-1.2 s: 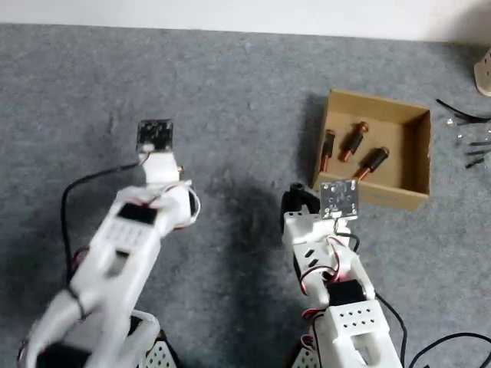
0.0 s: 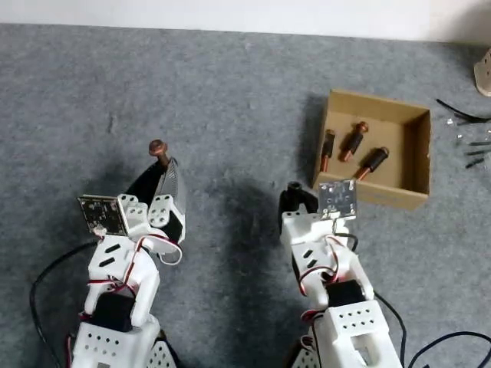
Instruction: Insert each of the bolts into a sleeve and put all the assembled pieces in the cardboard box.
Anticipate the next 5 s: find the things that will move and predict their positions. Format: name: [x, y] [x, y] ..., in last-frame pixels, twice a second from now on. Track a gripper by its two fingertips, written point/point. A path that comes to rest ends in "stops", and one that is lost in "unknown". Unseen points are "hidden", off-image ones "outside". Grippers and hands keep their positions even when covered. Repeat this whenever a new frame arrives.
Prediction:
copper bolt: [164, 162] [163, 157] [161, 152] [164, 152] [186, 167] [204, 175] [226, 177] [234, 187] [240, 197] [247, 206] [266, 203]
black sleeve: [294, 195] [279, 194] [265, 194] [252, 196] [244, 205] [240, 211] [240, 212] [242, 213] [245, 212] [248, 211] [265, 202]
left gripper: [162, 159]/[173, 158] [160, 154]/[170, 152] [157, 149]/[168, 146] [160, 148]/[171, 145] [182, 162]/[193, 159] [200, 169]/[211, 167] [220, 169]/[231, 168] [222, 178]/[235, 178] [201, 173]/[224, 169] [181, 169]/[214, 160] [147, 162]/[173, 143]
right gripper: [285, 192]/[301, 191] [270, 192]/[286, 190] [255, 192]/[272, 189] [241, 194]/[259, 190] [235, 204]/[251, 198] [230, 210]/[246, 202] [231, 210]/[246, 202] [232, 210]/[247, 202] [235, 209]/[251, 201] [238, 207]/[255, 200] [255, 196]/[274, 192]

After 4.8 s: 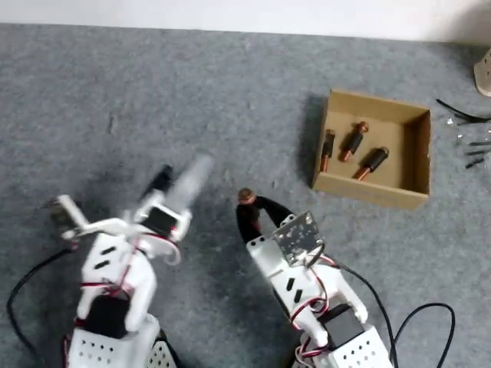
copper bolt: [251, 212] [285, 195] [327, 189] [337, 191] [341, 176] [366, 123] [375, 136] [381, 144] hidden hidden hidden
black sleeve: [249, 211] [284, 194] [326, 188] [338, 190] [335, 190] hidden hidden hidden hidden hidden hidden
left gripper: [168, 166]/[207, 154] [158, 161]/[168, 156] [164, 169]/[168, 169] stops
right gripper: [240, 206]/[258, 199] [274, 187]/[293, 184] [316, 182]/[336, 181] [328, 185]/[347, 185] [332, 174]/[351, 174] [359, 122]/[375, 124] [374, 133]/[388, 139] [375, 141]/[390, 147] [357, 144]/[377, 147] [342, 161]/[364, 163] [336, 199]/[355, 201]

